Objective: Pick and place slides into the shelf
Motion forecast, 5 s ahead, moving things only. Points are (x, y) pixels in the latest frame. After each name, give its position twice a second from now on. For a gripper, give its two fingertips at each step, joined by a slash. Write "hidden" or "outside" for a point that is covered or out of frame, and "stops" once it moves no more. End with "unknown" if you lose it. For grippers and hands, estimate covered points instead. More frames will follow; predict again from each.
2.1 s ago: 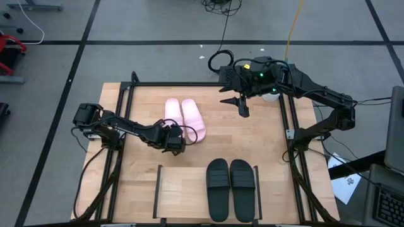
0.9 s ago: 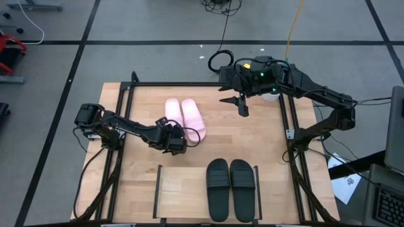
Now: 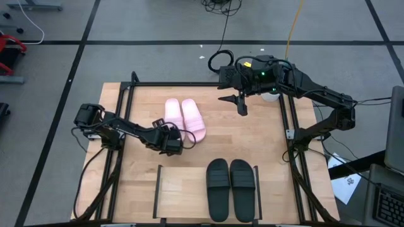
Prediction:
pink slide sandal: (175, 120) (175, 120) (174, 117) (174, 114) (173, 111) (171, 109) (167, 107) (163, 101) (164, 97) (179, 103) (186, 90)
robot's left gripper: (169, 130)/(172, 136) (169, 124)/(172, 129) (169, 121)/(172, 127) (170, 118)/(172, 124) (169, 115)/(171, 120) (169, 117)/(169, 117) (161, 106)/(161, 106) (156, 98)/(156, 98) (154, 96)/(154, 96) (165, 101)/(165, 101) (171, 88)/(171, 88)
robot's right gripper: (218, 98)/(217, 89) (218, 99)/(218, 89) (218, 101)/(217, 92) (216, 105)/(215, 97) (216, 104)/(216, 96) (216, 104)/(216, 96) (216, 104)/(216, 96) (215, 103)/(214, 94) (212, 97)/(213, 88) (216, 87)/(218, 78) (222, 86)/(224, 77)

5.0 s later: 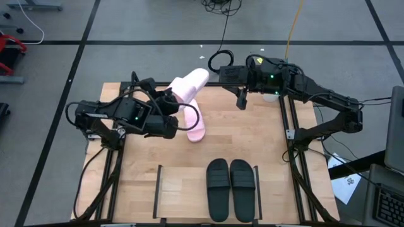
pink slide sandal: (186, 90) (185, 88) (185, 85) (188, 96) (199, 125) (198, 115) (199, 114) (199, 112) (198, 110) stops
robot's left gripper: (171, 88)/(171, 88) (170, 87)/(170, 87) (169, 84)/(169, 84) (178, 100)/(178, 100) (183, 122)/(183, 122) (183, 117)/(183, 117) (183, 114)/(183, 114) (183, 110)/(183, 110) stops
robot's right gripper: (222, 86)/(224, 77) (221, 89)/(220, 80) (222, 83)/(221, 73) (223, 87)/(222, 78) (225, 90)/(224, 81) (228, 104)/(224, 97) (219, 108)/(215, 99) (217, 111)/(212, 102) (209, 112)/(204, 103) (207, 117)/(202, 109) (200, 121)/(197, 116)

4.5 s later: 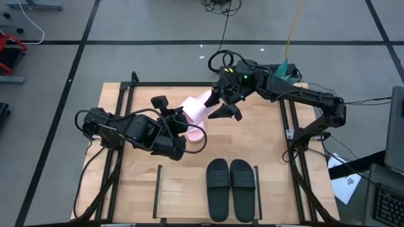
pink slide sandal: (198, 108) (199, 108) (199, 109) (200, 111) (213, 143) (201, 153) (193, 170) (185, 178) (177, 187) (181, 199) (180, 200)
robot's left gripper: (182, 107)/(182, 107) (182, 107)/(182, 107) (183, 111)/(183, 111) (173, 114)/(174, 116) (147, 86)/(149, 88) (154, 89)/(155, 91) (153, 86)/(154, 89) (144, 79)/(145, 82) (137, 75)/(138, 77) (137, 75)/(138, 78) (140, 79)/(141, 82)
robot's right gripper: (207, 117)/(202, 109) (200, 121)/(197, 116) (200, 119)/(200, 119) (204, 115)/(204, 115) (224, 141)/(224, 141) (211, 151)/(211, 151) (207, 166)/(207, 166) (197, 178)/(197, 178) (189, 184)/(189, 184) (192, 193)/(192, 193) (193, 198)/(193, 198)

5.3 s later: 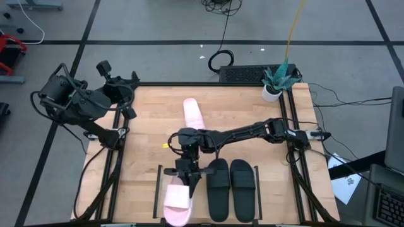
robot's right gripper: (190, 198)/(190, 198) (191, 198)/(191, 198) (191, 196)/(191, 196) (188, 198)/(187, 198) (186, 201)/(185, 200) (187, 201)/(182, 200) stops

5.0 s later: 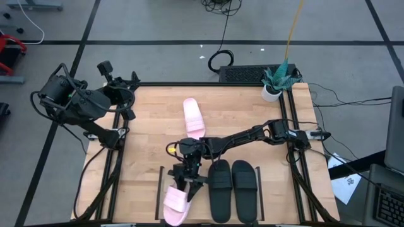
pink slide sandal: (178, 201) (178, 194) (177, 186) (179, 190) (181, 190) (181, 189) (181, 189) (182, 189) (183, 189) stops
robot's left gripper: (140, 80)/(141, 83) (140, 80)/(141, 83) (140, 80)/(141, 83) (140, 80)/(142, 83) (142, 82)/(143, 84) (144, 84)/(145, 86) (146, 87)/(146, 89) (148, 93)/(148, 95) (148, 96)/(149, 99) (150, 113)/(150, 116) (154, 148)/(154, 150)
robot's right gripper: (187, 202)/(180, 199) (187, 202)/(179, 198) (184, 193)/(177, 187) (188, 196)/(180, 190) (189, 194)/(182, 188) (189, 191)/(181, 184) (189, 190)/(182, 183) (191, 191)/(183, 185) (191, 187)/(185, 180) (187, 169)/(182, 161) (196, 132)/(194, 122)

